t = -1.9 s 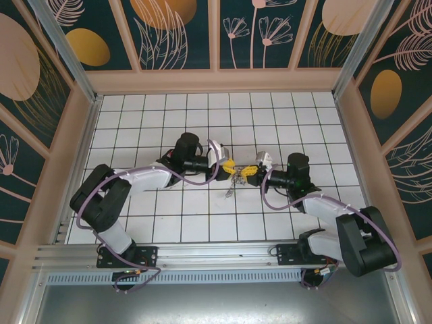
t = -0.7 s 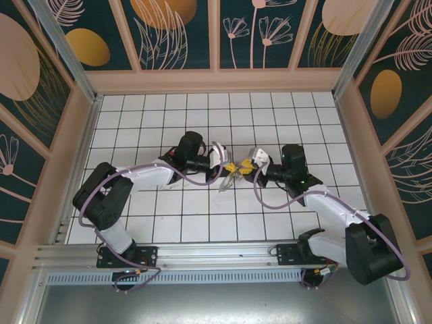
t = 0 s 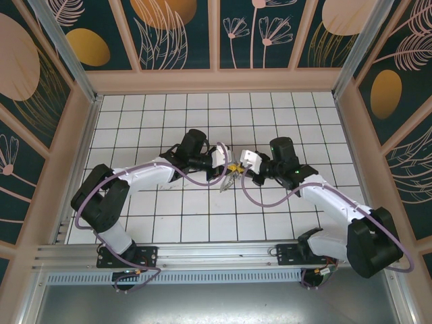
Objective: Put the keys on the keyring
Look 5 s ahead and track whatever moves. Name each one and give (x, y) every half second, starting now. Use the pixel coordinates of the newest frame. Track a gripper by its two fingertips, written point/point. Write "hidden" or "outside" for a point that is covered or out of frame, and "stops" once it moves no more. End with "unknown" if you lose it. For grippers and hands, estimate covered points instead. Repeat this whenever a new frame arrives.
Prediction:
metal keyring holder with rings: (230, 179) (233, 176) (236, 179) (238, 182) (238, 184) (235, 186) stops
key with blue tag: (239, 173) (242, 171) (243, 173) (244, 175) (244, 178) (244, 181) stops
robot's left gripper: (235, 168)/(235, 168) (233, 163)/(234, 168) (234, 163)/(234, 169) (239, 170)/(239, 174) (241, 175)/(240, 179) (230, 173)/(230, 179) (237, 167)/(236, 174) (239, 177)/(238, 183) (240, 176)/(240, 182) (241, 174)/(240, 180) (240, 172)/(239, 178)
robot's right gripper: (239, 168)/(239, 168) (242, 168)/(242, 167) (243, 170)/(243, 170) (243, 169)/(244, 169) (244, 174)/(244, 173) stops

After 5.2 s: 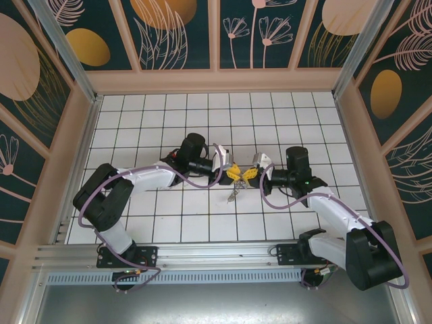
metal keyring holder with rings: (236, 188) (236, 189) (236, 188) (236, 187) (235, 186) (235, 184) (235, 181) (231, 173) (200, 144) (168, 122) (160, 119)
key with blue tag: (243, 184) (244, 184) (244, 184) (244, 183) (244, 182) (244, 180) (242, 178) (236, 170) hidden hidden hidden
robot's left gripper: (240, 173)/(239, 178) (241, 173)/(241, 178) (241, 177)/(241, 180) (242, 175)/(241, 178) (242, 175)/(242, 176) (242, 173)/(242, 174) (240, 175)/(240, 175) (232, 164)/(232, 164) (200, 135)/(201, 135) (158, 108)/(159, 108) (148, 105)/(149, 105)
robot's right gripper: (243, 177)/(243, 177) (243, 177)/(243, 176) (243, 177)/(243, 177) (244, 176)/(244, 176) (244, 175)/(244, 175) (244, 173)/(244, 173) (244, 176)/(245, 173) (247, 165)/(250, 160) (226, 162)/(229, 159) (185, 159)/(188, 156) (171, 158)/(175, 156)

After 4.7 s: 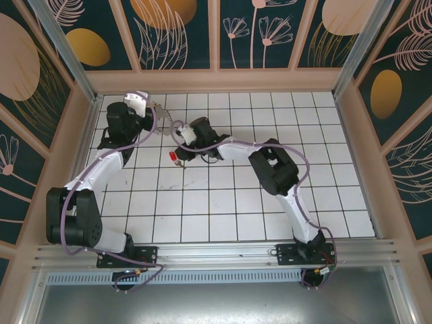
metal keyring holder with rings: (161, 119) (159, 119) (164, 123) (197, 144) (202, 162) (216, 171) stops
key with red tag: (176, 160) (173, 161) (195, 175) (241, 181) stops
key with blue tag: hidden hidden hidden (202, 143) (206, 158) (219, 167) stops
robot's left gripper: (152, 106)/(153, 106) (148, 105)/(148, 105) (154, 108)/(155, 108) (191, 134)/(191, 134) (199, 147)/(199, 148) (213, 162)/(213, 162) stops
robot's right gripper: (176, 153)/(179, 151) (170, 160)/(174, 157) (193, 170)/(195, 168) (244, 173)/(248, 173) (252, 172)/(255, 173) (247, 184)/(251, 186) (246, 184)/(250, 186) (244, 181)/(248, 183) stops

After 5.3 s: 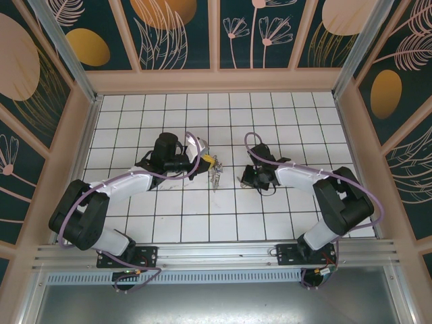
metal keyring holder with rings: (215, 172) (217, 174) (217, 174) (219, 174) (223, 179) (226, 183) (227, 182) (227, 183) (227, 184) (227, 186) (228, 188)
key with red tag: (243, 181) (245, 157) (255, 161) hidden (239, 173) (242, 170) (249, 166) (242, 172) (234, 178) stops
key with blue tag: (219, 169) (221, 171) (221, 170) (223, 171) (228, 175) (231, 178) (232, 177) (232, 179) (232, 181) stops
robot's left gripper: (214, 162)/(214, 162) (216, 163)/(217, 164) (217, 163)/(217, 163) (217, 162)/(217, 162) (224, 169)/(224, 169) (227, 173)/(227, 173) (228, 171)/(228, 171) (227, 171)/(227, 171) (228, 174)/(228, 174) (229, 177)/(229, 177) (229, 177)/(229, 177)
robot's right gripper: (247, 181)/(247, 181) (249, 161)/(249, 161) (259, 157)/(259, 157) (245, 162)/(245, 162) (240, 167)/(240, 167) (241, 167)/(241, 167) (249, 161)/(249, 161) (240, 172)/(240, 171) (234, 173)/(234, 173) stops

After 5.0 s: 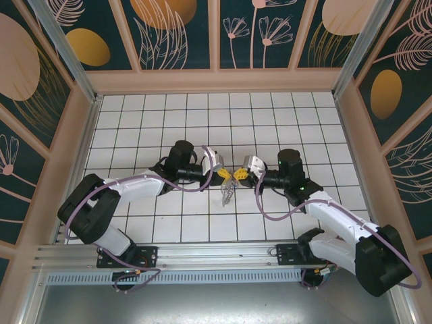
robot's left gripper: (229, 177)/(229, 177) (230, 178)/(230, 178) (230, 178)/(230, 178) (230, 177)/(230, 177) (229, 175)/(229, 175) (230, 172)/(230, 172) stops

